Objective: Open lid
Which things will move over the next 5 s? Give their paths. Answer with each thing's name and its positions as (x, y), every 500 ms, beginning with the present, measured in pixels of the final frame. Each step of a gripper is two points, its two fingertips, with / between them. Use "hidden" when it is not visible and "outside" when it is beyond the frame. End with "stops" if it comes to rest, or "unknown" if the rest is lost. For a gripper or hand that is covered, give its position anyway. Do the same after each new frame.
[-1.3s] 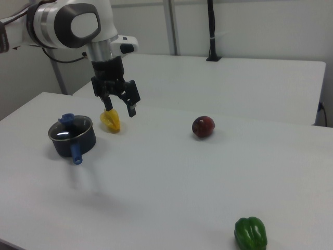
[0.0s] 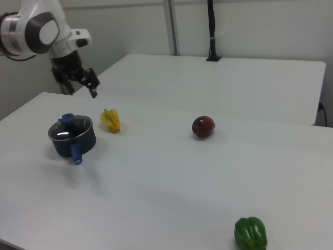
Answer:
glass lid with blue knob: (70, 127) (70, 127) (70, 127) (70, 127) (70, 127) (70, 126) (69, 123) (83, 118) (112, 126) (144, 149) (157, 160)
black robot gripper: (71, 94)/(94, 97) (64, 104)/(86, 107) (58, 115)/(78, 117) (57, 119)/(74, 122) (57, 121)/(72, 123) (58, 120)/(71, 122) (58, 117)/(70, 119) (73, 110)/(85, 112) (102, 117)/(114, 121) (135, 141)/(147, 145) (147, 149)/(161, 155)

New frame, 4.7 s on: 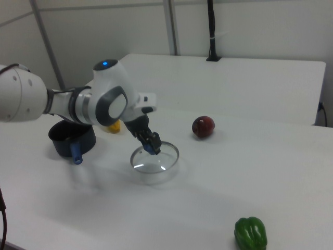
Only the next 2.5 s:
glass lid with blue knob: (155, 157) (159, 162) (162, 166) stops
black robot gripper: (145, 149)/(157, 153) (148, 149)/(163, 156) (148, 146)/(166, 156) (136, 128)/(155, 135) (106, 115)/(127, 120) (86, 108)/(108, 113)

